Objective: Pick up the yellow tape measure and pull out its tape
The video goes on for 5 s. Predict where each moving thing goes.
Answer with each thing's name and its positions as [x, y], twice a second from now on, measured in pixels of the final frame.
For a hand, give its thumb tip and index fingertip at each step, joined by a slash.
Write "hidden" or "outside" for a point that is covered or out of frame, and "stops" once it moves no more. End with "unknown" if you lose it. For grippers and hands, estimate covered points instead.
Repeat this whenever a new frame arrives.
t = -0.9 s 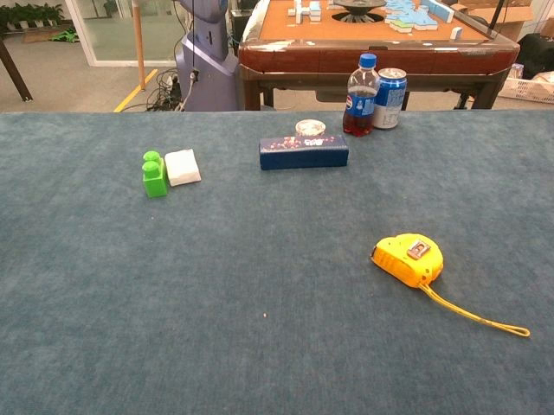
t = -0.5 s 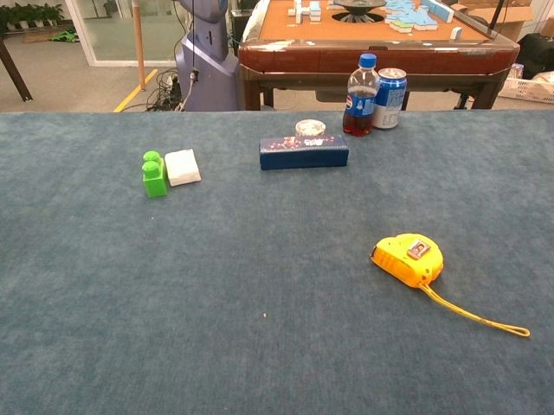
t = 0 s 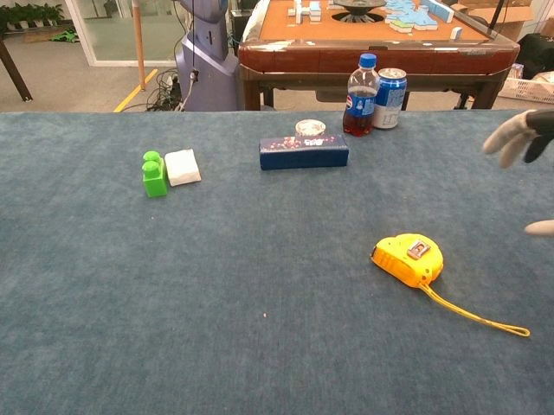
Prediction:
yellow tape measure: [409, 259] [409, 259] [408, 258] [412, 253] [414, 252] [415, 252] [413, 252] [369, 205] [308, 159] [251, 143] [224, 144]
left robot hand: outside outside outside outside outside outside outside outside [54, 153]/[57, 71] [129, 140]/[120, 67] [163, 146]/[149, 78]
right robot hand: [527, 229]/[486, 150] [416, 259]/[377, 176] [412, 271]/[377, 194] [420, 274]/[387, 204] [427, 275]/[394, 214] [426, 276]/[393, 220] [425, 273]/[398, 227] [380, 226]/[359, 180] [318, 180]/[306, 133] [258, 164]/[257, 118] [230, 165]/[234, 119]

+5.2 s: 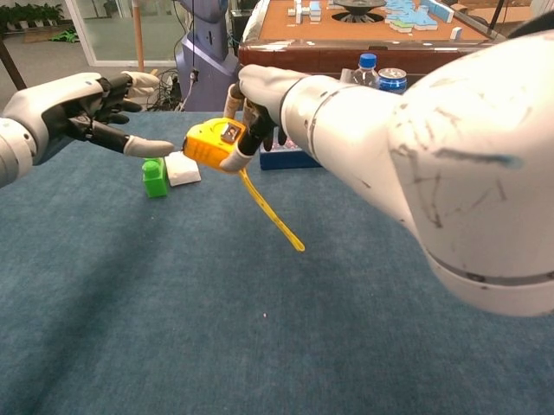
yellow tape measure: [216, 144] [205, 147] [209, 152] [209, 153] [210, 153] [213, 155] [215, 153] [218, 153] [227, 153] [250, 157] [311, 168]
left robot hand: [172, 148]/[158, 81] [190, 152]/[172, 89] [188, 156]/[171, 92] [186, 157]/[170, 94] [177, 152]/[163, 94] [167, 144]/[153, 90] [154, 141]/[154, 118] [149, 140]/[152, 135] [135, 136]/[136, 134] [110, 129]/[113, 127] [76, 122]/[82, 118]
right robot hand: [222, 166]/[228, 120] [209, 169]/[216, 123] [212, 173]/[219, 128] [212, 172]/[220, 130] [215, 171]/[222, 130] [217, 173]/[224, 131] [219, 170]/[226, 130] [222, 169]/[230, 129] [232, 169]/[238, 130] [256, 173]/[258, 133] [320, 185]/[313, 143]

